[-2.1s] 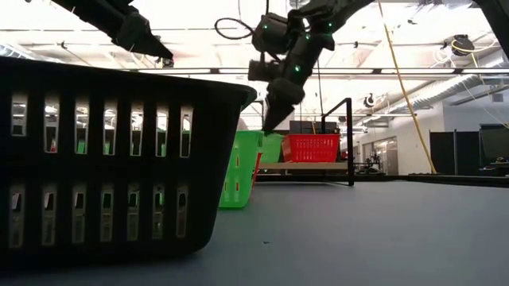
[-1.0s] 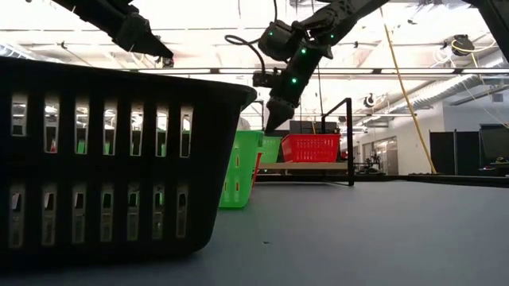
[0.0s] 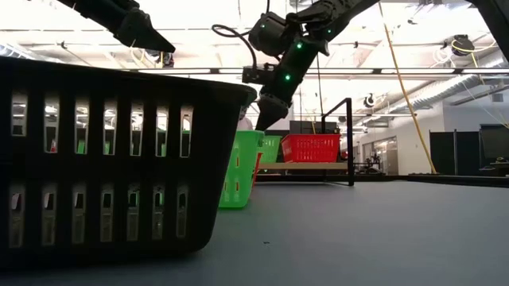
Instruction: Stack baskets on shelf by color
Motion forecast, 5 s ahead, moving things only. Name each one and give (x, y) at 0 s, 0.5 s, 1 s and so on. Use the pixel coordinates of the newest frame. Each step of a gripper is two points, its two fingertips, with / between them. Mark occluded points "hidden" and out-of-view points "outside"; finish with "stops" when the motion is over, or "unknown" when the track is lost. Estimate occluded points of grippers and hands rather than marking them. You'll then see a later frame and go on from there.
red plastic basket: (223, 172) (223, 172) (223, 172) (223, 172) (223, 172) (225, 170) (239, 138) (268, 49) (305, 106) (305, 126) (305, 131)
robot's right gripper: (255, 134)/(256, 131) (258, 134)/(259, 131) (250, 133)/(252, 130) (235, 93)/(236, 94) (240, 130)/(232, 127) (244, 159)/(237, 154) (244, 133)/(243, 132) (290, 49)/(290, 49) (311, 106)/(311, 106) (314, 119)/(314, 119) (312, 119)/(310, 117)

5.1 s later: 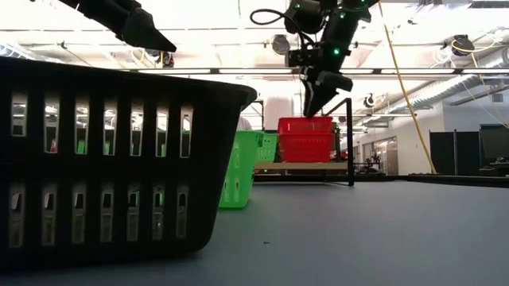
red plastic basket: (305, 132) (303, 145) stops
robot's left gripper: (172, 47)/(176, 50) (173, 47)/(177, 50) (172, 49)/(176, 53) (172, 49)/(175, 53) (172, 49)/(175, 53) (167, 59)/(170, 63) (167, 66)/(172, 66) (165, 59)/(166, 50) (158, 99)/(160, 88) (160, 75)/(153, 64) (172, 79)/(170, 72)
robot's right gripper: (307, 117)/(304, 115) (251, 91)/(251, 90) (279, 135)/(278, 133) (280, 126)/(278, 124) (263, 132)/(263, 131) (255, 126)/(256, 123) (228, 44)/(223, 52) (270, 54)/(255, 58) (282, 128)/(267, 117) (288, 108)/(272, 101) (267, 101)/(249, 92)

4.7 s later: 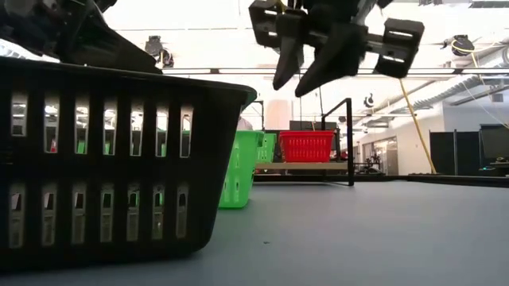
green plastic basket: (192, 169) (192, 169) (196, 153) (188, 150) (169, 165) (165, 168) (165, 168) (165, 168) (194, 116) (235, 71) (249, 110)
robot's left gripper: (161, 73)/(155, 63) (172, 84)/(169, 77) (173, 105)/(171, 99) (183, 98)/(184, 90) (186, 92)/(188, 84) (189, 89)/(194, 82) (192, 86)/(197, 79) (191, 85)/(197, 76) (192, 82)/(198, 76) (164, 44)/(172, 42) (152, 84)/(159, 85)
robot's right gripper: (294, 92)/(276, 87) (272, 102)/(252, 99) (253, 128)/(236, 123) (260, 123)/(243, 115) (263, 155)/(248, 142) (255, 154)/(254, 152) (254, 154)/(236, 138) (253, 163)/(223, 136) (248, 144)/(247, 143) (257, 59)/(257, 59) (252, 106)/(252, 106)

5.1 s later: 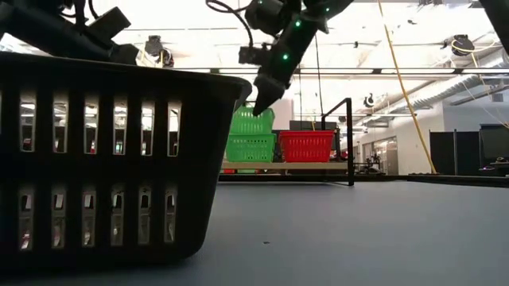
green plastic basket: (250, 122) (252, 130) (253, 136) (253, 143) stops
black plastic basket: (106, 162) (106, 162) (106, 162) (106, 162) (106, 162) (106, 162) (106, 162) (106, 162) (112, 156) (101, 129) (154, 72)
robot's left gripper: (151, 87)/(158, 88) (148, 91)/(155, 93) (150, 92)/(156, 93) (155, 88)/(160, 86) outside outside (164, 19)/outside (172, 32)/(165, 14) (171, 39)/(164, 21) (169, 39)/(163, 21) (152, 23)/(142, 6)
robot's right gripper: (254, 114)/(254, 114) (258, 121)/(258, 121) (259, 121)/(259, 118) (236, 83)/(234, 88) outside outside (289, 130)/(255, 117) (237, 146)/(210, 120) (229, 159)/(204, 132) (225, 144)/(221, 141) outside

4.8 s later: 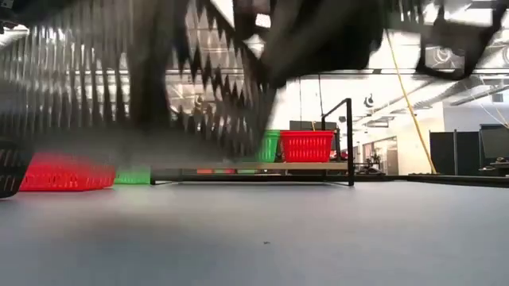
black plastic basket: (131, 79) (188, 62) (191, 62) (205, 104) (204, 120) (200, 129) (199, 141) (199, 145) stops
red plastic basket: (65, 169) (65, 169) (65, 169) (65, 169) (65, 169) (65, 169) (65, 169) (65, 169) (62, 162) (59, 162) (55, 169)
robot's left gripper: (163, 33)/(156, 16) (141, 23)/(137, 12) (140, 45)/(144, 42) (156, 81)/(166, 85) (177, 71)/(187, 73) (184, 55)/(194, 56) (180, 54)/(188, 55) (137, 88)/(141, 92) (130, 84)/(132, 85) (132, 32)/(138, 32) (132, 35)/(137, 36)
robot's right gripper: (255, 77)/(254, 77) (220, 40)/(220, 40) (198, 44)/(198, 44) (209, 108)/(210, 107) (207, 120)/(208, 120) (206, 120)/(208, 119) (206, 105)/(211, 106) (148, 75)/(156, 83) (100, 109)/(111, 106) (130, 165)/(131, 152) (104, 164)/(103, 149)

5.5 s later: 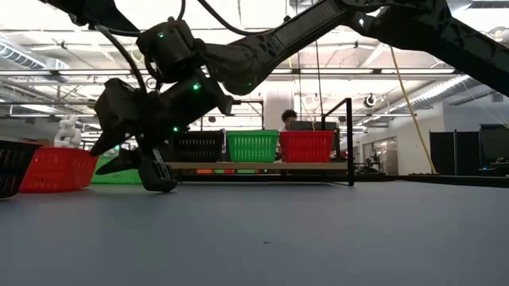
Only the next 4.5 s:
red plastic basket: (52, 169) (52, 169) (52, 169) (52, 169) (62, 152) (69, 139) stops
robot's left gripper: (136, 35)/(141, 35) (138, 38)/(143, 38) (134, 45)/(139, 46) (135, 43)/(140, 44) (137, 38)/(142, 39) (137, 38)/(142, 39) (136, 41)/(141, 42) (135, 40)/(141, 40) (129, 48)/(131, 49) (69, 96)/(68, 95)
robot's right gripper: (97, 180)/(91, 163) (88, 169)/(87, 169) (98, 138)/(98, 138) (97, 153)/(93, 138) (90, 172)/(82, 150) (78, 171)/(75, 150) (127, 107)/(142, 102) (105, 72)/(118, 92) (82, 70)/(96, 92) (90, 74)/(104, 96)

